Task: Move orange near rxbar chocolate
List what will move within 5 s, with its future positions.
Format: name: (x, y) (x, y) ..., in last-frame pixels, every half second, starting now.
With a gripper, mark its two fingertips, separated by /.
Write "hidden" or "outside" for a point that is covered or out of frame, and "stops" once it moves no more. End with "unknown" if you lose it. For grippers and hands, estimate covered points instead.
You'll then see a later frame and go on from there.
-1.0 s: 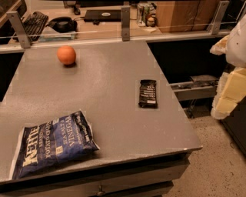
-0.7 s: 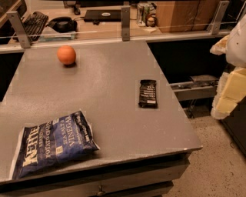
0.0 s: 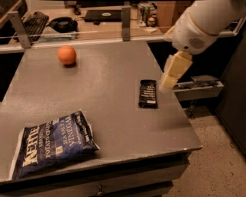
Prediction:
orange: (67, 55) (67, 55) (67, 55) (67, 55) (67, 55) (67, 55) (67, 55) (66, 55) (65, 55) (69, 55) (77, 54)
robot gripper with yellow fingers: (164, 90)/(165, 37) (131, 81)/(134, 35) (114, 74)/(119, 33) (101, 69)/(110, 31) (88, 64)/(100, 29) (76, 62)/(91, 30) (66, 64)/(81, 37) (63, 64)/(74, 43) (61, 64)/(66, 50) (64, 64)/(70, 50) (73, 65)/(79, 49)

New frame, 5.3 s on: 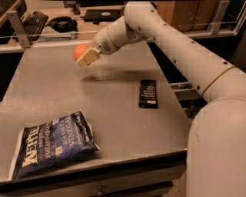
orange: (83, 54) (87, 57) (91, 59) (107, 66) (119, 71) (126, 75) (128, 78) (129, 80) (130, 79) (132, 80) (133, 81)
robot gripper with yellow fingers: (79, 65)/(84, 48) (83, 68)/(88, 51) (87, 71)/(92, 53) (103, 79)/(108, 60) (115, 84)/(120, 65) (121, 88)/(126, 68) (123, 90)/(128, 71) (125, 92)/(130, 73) (125, 91)/(131, 71) (127, 97)/(138, 65) (142, 91)/(153, 53)

